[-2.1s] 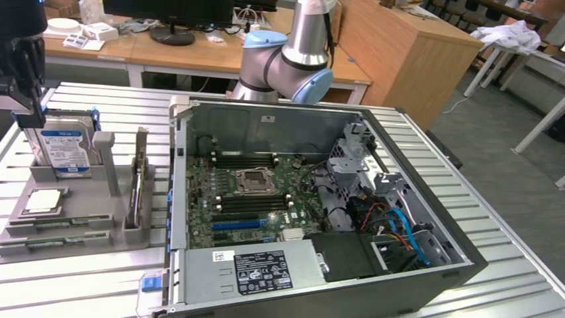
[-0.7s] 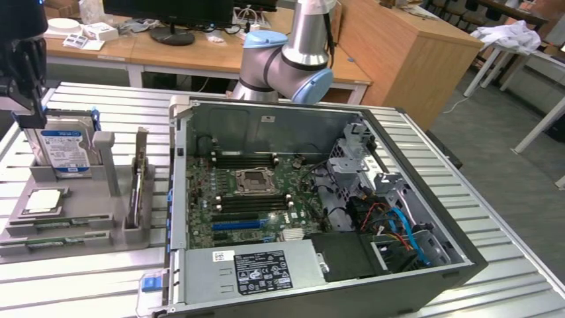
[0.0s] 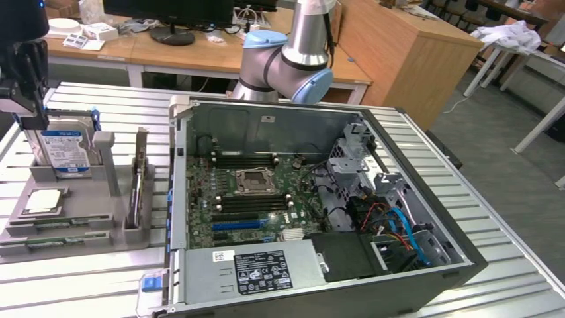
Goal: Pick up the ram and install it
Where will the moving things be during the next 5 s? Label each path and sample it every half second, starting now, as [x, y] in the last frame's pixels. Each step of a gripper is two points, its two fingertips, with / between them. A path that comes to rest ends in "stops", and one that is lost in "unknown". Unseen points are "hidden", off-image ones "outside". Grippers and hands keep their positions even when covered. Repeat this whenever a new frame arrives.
gripper: [38, 125]/[38, 126] [38, 125]/[38, 126] [40, 123]/[36, 129] [40, 122]/[36, 129] [41, 121]/[36, 131] [42, 126]/[38, 136] [44, 131]/[40, 142] [46, 137]/[42, 147] [48, 142]/[44, 152] [50, 147]/[46, 157] [52, 152]/[48, 162]

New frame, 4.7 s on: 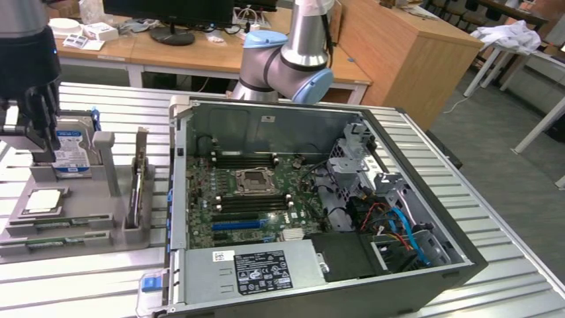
gripper: [51, 149]/[46, 159] [52, 154]/[48, 164] [54, 158]/[50, 168] [55, 161]/[51, 171] [55, 161]/[51, 172] [53, 163]/[49, 174] [52, 166]/[47, 177] [51, 168]/[46, 179] [47, 175]/[43, 186] stops

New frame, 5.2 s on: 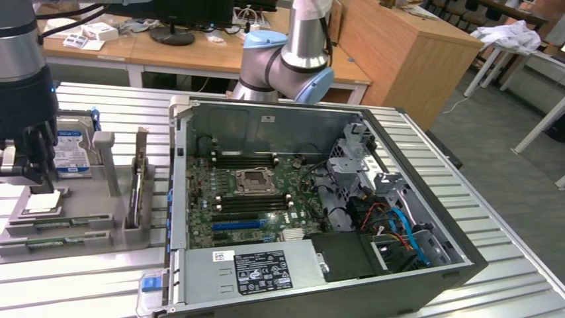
gripper: [49, 179]/[44, 191] [50, 183]/[46, 195] [52, 188]/[48, 199] [54, 192]/[50, 203] [55, 195]/[51, 207] [55, 196]/[51, 207] [54, 198]/[50, 210] [52, 201]/[48, 213] stops

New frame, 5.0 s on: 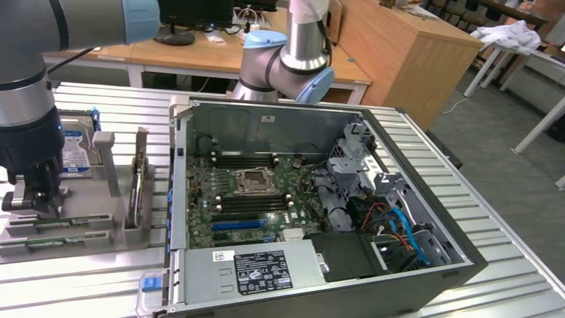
gripper: [54, 205]/[50, 217] [55, 207]/[51, 219] [56, 209]/[52, 221] [56, 210]/[52, 222] [54, 212]/[51, 224] [54, 213]/[50, 225] [55, 214]/[51, 226] [56, 216]/[52, 228] [56, 216]/[52, 228] [57, 218]/[53, 230] [58, 221]/[54, 233]

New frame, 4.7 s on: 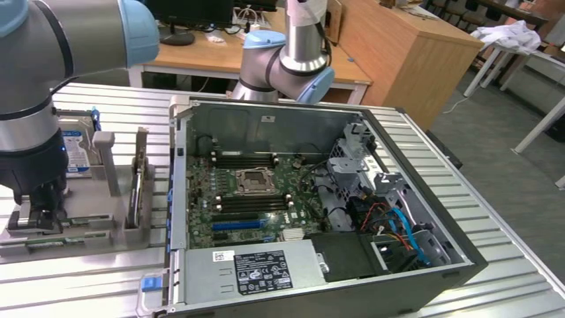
gripper: [57, 219]/[53, 231] [58, 222]/[54, 234] [58, 223]/[55, 235] [58, 224]/[54, 236] [58, 224]/[54, 236] [59, 226]/[55, 238] [60, 228]/[56, 240] [60, 228]/[57, 241] [65, 228]/[62, 240] stops

